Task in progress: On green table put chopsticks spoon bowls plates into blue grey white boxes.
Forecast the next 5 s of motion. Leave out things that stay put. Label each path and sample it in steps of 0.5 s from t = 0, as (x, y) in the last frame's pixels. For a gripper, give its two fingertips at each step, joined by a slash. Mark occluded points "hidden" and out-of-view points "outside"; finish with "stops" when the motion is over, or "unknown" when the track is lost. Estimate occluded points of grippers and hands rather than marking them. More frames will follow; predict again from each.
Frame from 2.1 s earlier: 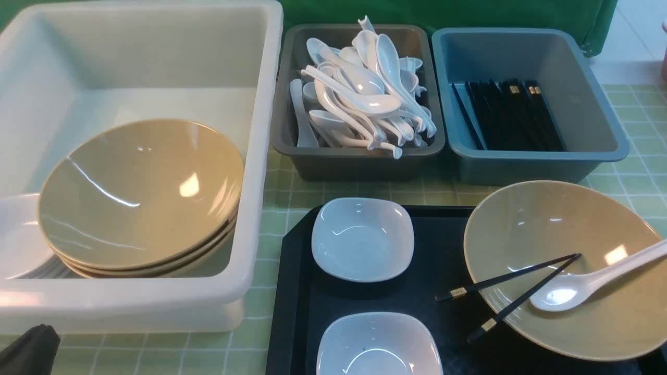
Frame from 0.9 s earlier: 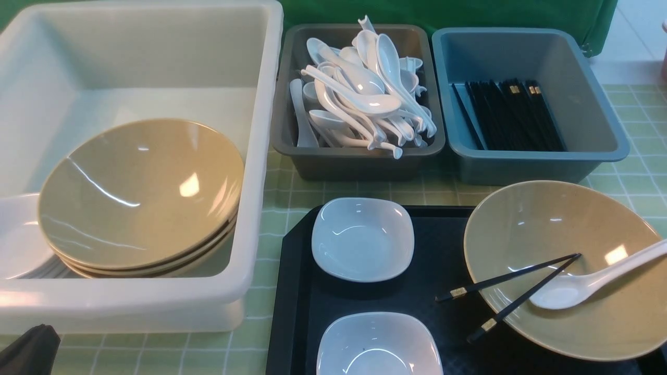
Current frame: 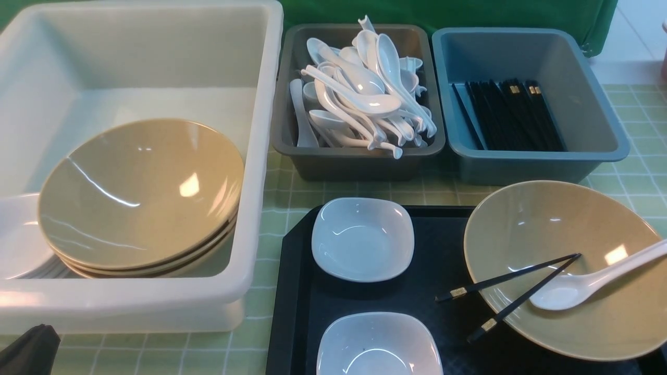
black chopstick with gold band: (508, 277) (508, 277) (508, 277) (508, 277) (508, 277) (508, 277) (508, 277) (506, 276) (499, 270) (494, 265) (493, 261)
black chopstick with gold band: (523, 298) (523, 298) (523, 298) (523, 298) (523, 298) (523, 298) (523, 298) (521, 294) (513, 279) (507, 268) (509, 269)
white soup spoon: (594, 280) (594, 280) (594, 280) (594, 280) (594, 280) (594, 280) (594, 280) (595, 282) (597, 289) (598, 295) (598, 295)
robot's left gripper: (48, 332)/(48, 332) (41, 329)/(41, 329) (7, 281)/(7, 281) outside outside (147, 206)/(147, 206) (245, 279)/(245, 280) stops
robot's right gripper: outside outside outside outside outside (663, 235)/outside (566, 269)/(566, 239) (548, 290)/(537, 238) (522, 252)/(520, 246) (520, 257)/(519, 252) (520, 259)/(518, 242)

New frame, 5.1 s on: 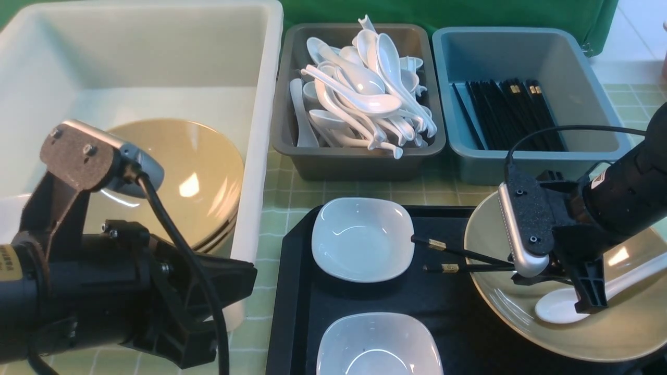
black chopstick with gold band: (493, 260) (493, 260) (498, 262) (495, 194) (501, 102) (494, 71) (473, 99) (465, 116) stops
black chopstick with gold band: (510, 269) (510, 269) (511, 267) (505, 197) (505, 107) (501, 80) (498, 105) (498, 118) stops
robot's left gripper: (246, 279)/(246, 279) (246, 279)/(246, 279) (246, 279)/(246, 279) (246, 277)/(246, 277) (250, 267)/(250, 267) (257, 265)/(257, 265) (258, 271)/(258, 271) (256, 296)/(256, 296) (243, 306)/(243, 306) (240, 318)/(241, 318) (241, 312)/(241, 312)
robot's right gripper: (520, 260)/(517, 242) (516, 268)/(515, 254) (515, 262)/(515, 258) (504, 205)/(504, 202) (497, 75)/(499, 74) (500, 72)/(503, 73) (508, 51)/(531, 55) (574, 88)/(592, 63) (614, 279)/(594, 238) (615, 288)/(598, 251) (610, 282)/(605, 271)

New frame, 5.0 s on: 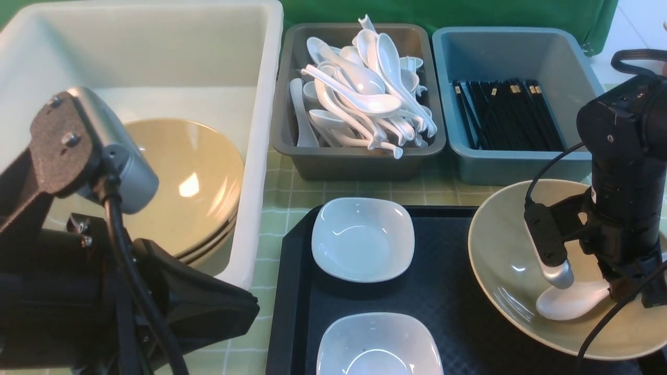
white soup spoon: (600, 293) (487, 146) (389, 32) (351, 49) (312, 70) (301, 69) hidden hidden hidden hidden hidden
large tan bowl: (575, 269) (575, 269) (575, 269) (575, 269) (575, 269) (575, 269) (574, 264) (571, 257) (568, 249) (464, 232) (294, 209)
robot's left gripper: (241, 312)/(241, 312) (245, 279)/(245, 279) (246, 273)/(246, 273) (246, 273)/(246, 273) (247, 282)/(247, 282) (282, 230)/(282, 230) (388, 260)/(418, 277) (467, 256)/(512, 268) (500, 252)/(501, 253) (317, 42)/(318, 42) outside
robot's right gripper: (610, 282)/(605, 271) (489, 159)/(491, 149) (369, 12)/(376, 9) (351, 24)/(380, 19) outside (534, 63)/(536, 62) outside outside outside (657, 200)/(659, 195) (454, 165)/(456, 160)

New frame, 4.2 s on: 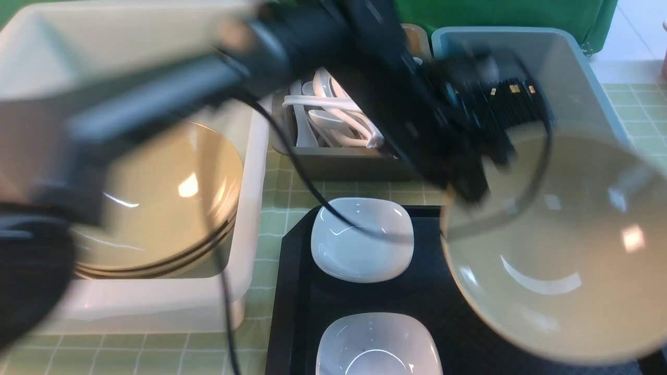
large tan bowl: (567, 246) (396, 223) (225, 199) (127, 187) (132, 187) stops
small white square dish: (363, 240) (363, 240) (363, 240) (363, 240) (363, 240) (363, 240) (363, 240) (366, 248) (439, 279) (486, 311) (497, 316)
robot's left gripper: (486, 208)/(488, 209) outside (16, 181)/(18, 180) (42, 210)/(63, 200) outside/(46, 190) (183, 162)/(232, 183) (248, 236)/(267, 250) (257, 229)/(263, 235) (261, 234)/(268, 239) (269, 235)/(276, 240) (276, 205)/(284, 209)
robot's right gripper: outside (544, 198)/(546, 193) (416, 179)/(418, 174) (394, 183)/(397, 174) (381, 222)/(403, 211) (409, 220)/(436, 225) (406, 229)/(430, 237) (411, 232)/(416, 234) (480, 245)/(483, 246) (547, 297)/(551, 299) (546, 285)/(576, 293)

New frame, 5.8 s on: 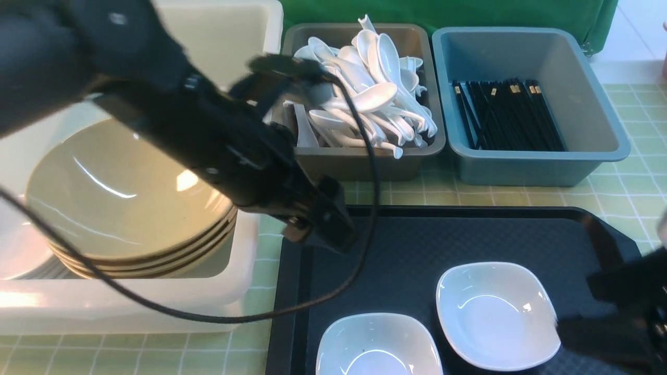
small white square dish: (498, 316) (498, 316) (498, 316) (488, 275) (424, 204) (188, 190) (0, 187) (2, 219) (2, 229) stops
robot's left gripper: (305, 214)/(344, 242) (378, 201)/(407, 229) (427, 258)/(457, 285) (463, 301)/(467, 302) (403, 134)/(405, 134) (15, 106)/(16, 106) outside outside outside (102, 113)/(158, 118) (358, 293)/(355, 334)
robot's right gripper: (564, 289)/(599, 258) (612, 350)/(620, 333) (618, 326)/(619, 324) (618, 318)/(619, 316) (596, 264)/(598, 261) (348, 146)/(350, 140) (198, 199)/(200, 194) (200, 209)/(202, 204) (298, 148)/(301, 140) (497, 237)/(498, 221) (560, 313)/(559, 291)

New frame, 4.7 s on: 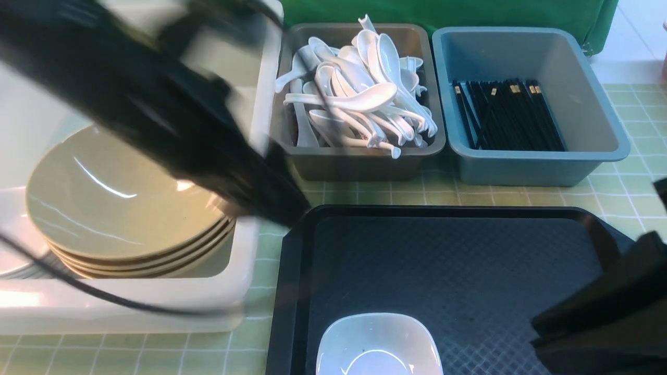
small white square dish: (379, 361) (379, 361) (379, 361) (311, 219) (174, 103) (0, 156) (0, 204) (0, 227) stops
robot's left gripper: (264, 188)/(297, 217) (368, 295)/(362, 333) (364, 321)/(363, 349) (377, 281)/(377, 282) (100, 47)/(102, 47) outside outside outside outside (113, 95)/(130, 96) (49, 260)/(49, 260)
robot's right gripper: (532, 305)/(532, 287) (563, 319)/(562, 296) (564, 326)/(562, 300) (562, 329)/(561, 300) (480, 270)/(475, 235) (185, 204)/(191, 175) (156, 153)/(157, 149) (155, 157)/(157, 153) (299, 110)/(303, 106) (551, 104)/(561, 100) outside

